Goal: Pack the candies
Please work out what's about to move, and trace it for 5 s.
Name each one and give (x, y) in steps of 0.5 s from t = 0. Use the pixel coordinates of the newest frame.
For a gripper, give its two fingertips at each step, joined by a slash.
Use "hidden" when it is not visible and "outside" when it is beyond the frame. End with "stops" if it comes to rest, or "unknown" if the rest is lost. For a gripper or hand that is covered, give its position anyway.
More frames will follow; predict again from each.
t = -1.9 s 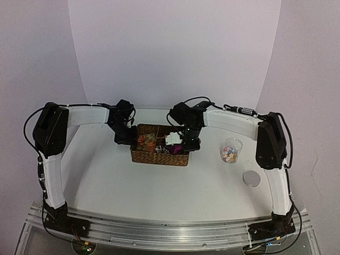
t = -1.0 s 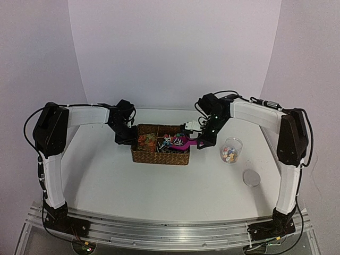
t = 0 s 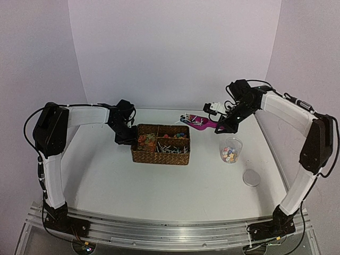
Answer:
magenta plastic scoop: (201, 123) (237, 121) (250, 133) (252, 140) (252, 144) (252, 142) (252, 141) (253, 144) (247, 135) (231, 108) (190, 115)
robot's right gripper: (216, 132)/(217, 128) (250, 132)/(251, 129) (263, 145)/(265, 141) (266, 150)/(267, 147) (268, 152)/(269, 148) (268, 148)/(269, 144) (267, 146)/(267, 142) (267, 146)/(267, 142) (264, 138)/(264, 134) (247, 111)/(248, 107) (202, 123)/(203, 119)

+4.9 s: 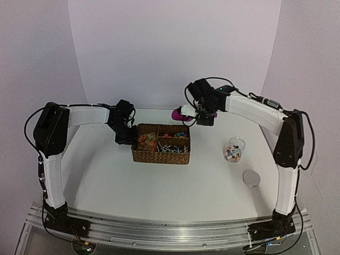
magenta plastic scoop: (190, 115) hidden hidden (178, 132) (184, 128) (195, 115) (236, 111) (250, 132) (255, 142) (254, 132) (254, 120)
robot's right gripper: (204, 118)/(204, 114) (199, 127)/(197, 124) (187, 136)/(187, 132) (193, 136)/(193, 133) (198, 137)/(199, 134) (206, 116)/(208, 112) (254, 125)/(256, 122) (268, 145)/(269, 141) (269, 146)/(269, 142) (267, 143)/(267, 139) (268, 133)/(268, 129)

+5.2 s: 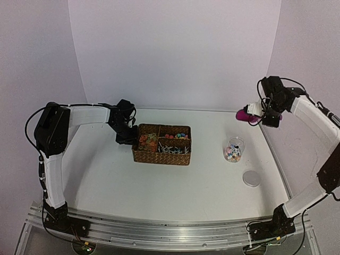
magenta plastic scoop: (253, 116) (235, 95) (214, 107) (211, 130) (207, 134) (206, 138) stops
clear candy jar: (234, 150) (234, 150) (234, 150) (234, 150) (234, 150) (234, 150) (234, 150) (234, 150) (223, 145) (201, 149) (177, 174)
robot's left gripper: (136, 145)/(136, 144) (136, 144)/(137, 144) (132, 149)/(138, 147) (130, 143)/(144, 140) (128, 131)/(144, 128) (127, 127)/(143, 125) (125, 114)/(139, 117) (126, 115)/(140, 118) (126, 115)/(139, 118) (121, 131)/(133, 133) (118, 139)/(128, 141)
robot's right gripper: (267, 120)/(268, 116) (237, 103)/(240, 100) (216, 119)/(219, 118) (209, 140)/(213, 141) (205, 144)/(210, 145) (199, 138)/(210, 140) (235, 113)/(250, 119) (240, 140)/(247, 142) (244, 146)/(244, 146) (203, 143)/(203, 143) (185, 165)/(185, 165)

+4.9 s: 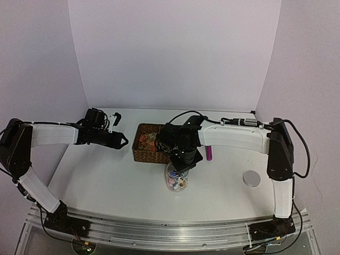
clear candy jar: (177, 177) (178, 166) (176, 172) (174, 176) stops
round silver lid: (251, 178) (251, 178) (251, 178) (251, 178) (251, 178) (251, 178) (251, 178) (251, 178) (250, 169) (198, 146) (180, 162)
robot's right gripper: (185, 167)/(185, 167) (185, 158)/(186, 158) (186, 158)/(186, 158) (177, 172)/(185, 166) (190, 133)/(212, 131) (243, 167)/(262, 174) (244, 171)/(261, 179) (245, 172)/(259, 180) (243, 162)/(257, 169) (187, 141)/(206, 143) (168, 160)/(188, 159)

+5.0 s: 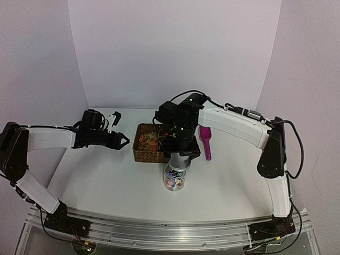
round silver lid: (180, 162) (175, 168) stops
robot's left gripper: (119, 138)/(128, 141) (119, 138)/(128, 141) (119, 138)/(129, 141) (119, 138)/(129, 141) (119, 139)/(130, 142) (127, 136)/(136, 142) (149, 141)/(154, 143) (159, 158)/(164, 157) (160, 164)/(164, 162) (162, 168)/(166, 167) (164, 166)/(165, 166)
robot's right gripper: (169, 160)/(188, 159) (164, 167)/(184, 165) (165, 169)/(184, 166) (164, 169)/(183, 166) (161, 170)/(184, 166) (161, 158)/(184, 156) (188, 154)/(200, 157) (185, 164)/(193, 166) (185, 163)/(192, 165) (184, 167)/(188, 169) (183, 169)/(187, 170)

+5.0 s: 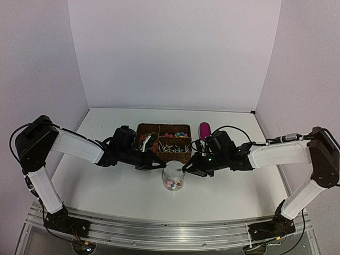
robot's left gripper: (164, 166)/(165, 166) (158, 170)/(164, 170) (154, 174)/(154, 191) (161, 171)/(162, 191) (173, 170)/(175, 189) (174, 170)/(176, 187) stops
robot's right gripper: (183, 169)/(187, 171) (183, 166)/(188, 168) (177, 156)/(190, 161) (171, 160)/(183, 165) (172, 159)/(183, 165) (181, 154)/(189, 158) (181, 162)/(185, 164) (181, 163)/(184, 165) (183, 166)/(185, 167) (183, 174)/(184, 174) (175, 192)/(178, 193)

